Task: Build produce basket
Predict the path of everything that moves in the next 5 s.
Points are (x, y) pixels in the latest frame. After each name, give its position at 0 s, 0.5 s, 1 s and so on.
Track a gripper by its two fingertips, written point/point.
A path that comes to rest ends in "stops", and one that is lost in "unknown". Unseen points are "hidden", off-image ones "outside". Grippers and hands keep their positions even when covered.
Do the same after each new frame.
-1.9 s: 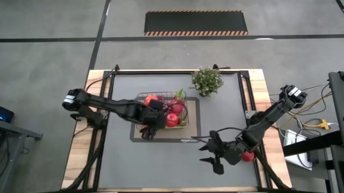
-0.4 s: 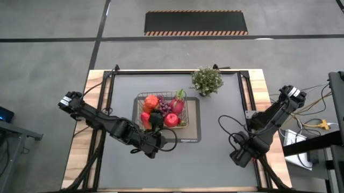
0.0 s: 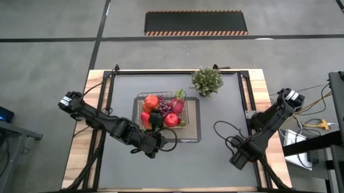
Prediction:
red pomegranate: hidden hidden hidden (225, 154) (207, 150) (187, 144) (183, 138) stops
robot's left gripper: (170, 128)/(167, 141) (170, 128)/(168, 141) (170, 128)/(168, 141) (170, 129)/(167, 141) (171, 131)/(169, 144) (176, 140)/(174, 153) (178, 137)/(178, 150) (177, 133)/(178, 147) (178, 132)/(179, 146) (179, 130)/(180, 144) (181, 131)/(181, 143)
robot's right gripper: (242, 160)/(252, 150) (242, 159)/(251, 149) (241, 159)/(249, 149) (238, 160)/(244, 151) (204, 154)/(208, 144) (187, 146)/(187, 136) (184, 139)/(182, 132) stops

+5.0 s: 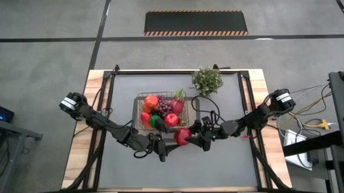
red pomegranate: (183, 136) (183, 134) (184, 129) (185, 182) (190, 177) (193, 174) (195, 175) (190, 169) (187, 164) (185, 163) (182, 163)
robot's left gripper: (181, 131)/(181, 143) (179, 128)/(181, 141) (172, 120)/(176, 132) (169, 115)/(175, 126) (170, 141)/(171, 155) (171, 143)/(171, 157) (171, 143)/(171, 157) (171, 145)/(171, 159) (174, 156)/(173, 169) (173, 156)/(172, 169) (172, 153)/(170, 166)
robot's right gripper: (184, 137)/(182, 129) (184, 135)/(182, 126) (189, 131)/(189, 120) (188, 134)/(189, 121) (205, 173)/(199, 157) (202, 179)/(202, 163) (200, 182)/(199, 166) (195, 177)/(196, 162) (189, 172)/(192, 157) (186, 167)/(188, 155) (187, 166)/(189, 157)

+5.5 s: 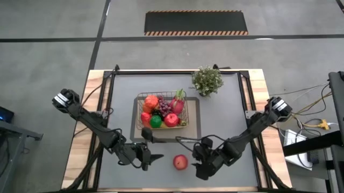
red pomegranate: (180, 162) (174, 170) (176, 167) (171, 167) (169, 166) (170, 166) (170, 166) (171, 163) (172, 160) (174, 154) (163, 128)
robot's left gripper: (166, 143)/(165, 155) (163, 141)/(163, 154) (163, 145)/(162, 158) (156, 158)/(154, 171) (160, 164)/(158, 177) (165, 170)/(164, 174) (164, 170)/(164, 170) (165, 166)/(165, 166) (162, 165)/(162, 165) (158, 156)/(158, 156) (152, 143)/(152, 143)
robot's right gripper: (192, 164)/(194, 155) (192, 168)/(192, 154) (184, 168)/(181, 155) (177, 167)/(173, 154) (177, 165)/(173, 152) (179, 172)/(173, 159) (176, 172)/(169, 160) (173, 168)/(167, 156) (173, 165)/(169, 154) (173, 161)/(171, 149) (166, 129)/(171, 117)

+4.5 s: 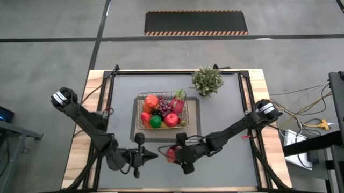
red pomegranate: (174, 154) (163, 128) (153, 107) (145, 112) (145, 116) stops
robot's left gripper: (158, 156)/(158, 156) (152, 143)/(152, 143) (141, 128)/(141, 128) (140, 127)/(140, 127) (140, 127)/(140, 127) (139, 127)/(139, 127) (133, 122)/(133, 122) (131, 136)/(131, 136) stops
robot's right gripper: (173, 161)/(171, 149) (166, 129)/(171, 117) (151, 110)/(158, 101) (143, 114)/(149, 105) (145, 114)/(152, 103) (165, 122)/(168, 108) (187, 121)/(189, 107) (206, 116)/(208, 102) (220, 113)/(222, 98) (225, 98)/(230, 87) (218, 103)/(225, 91)

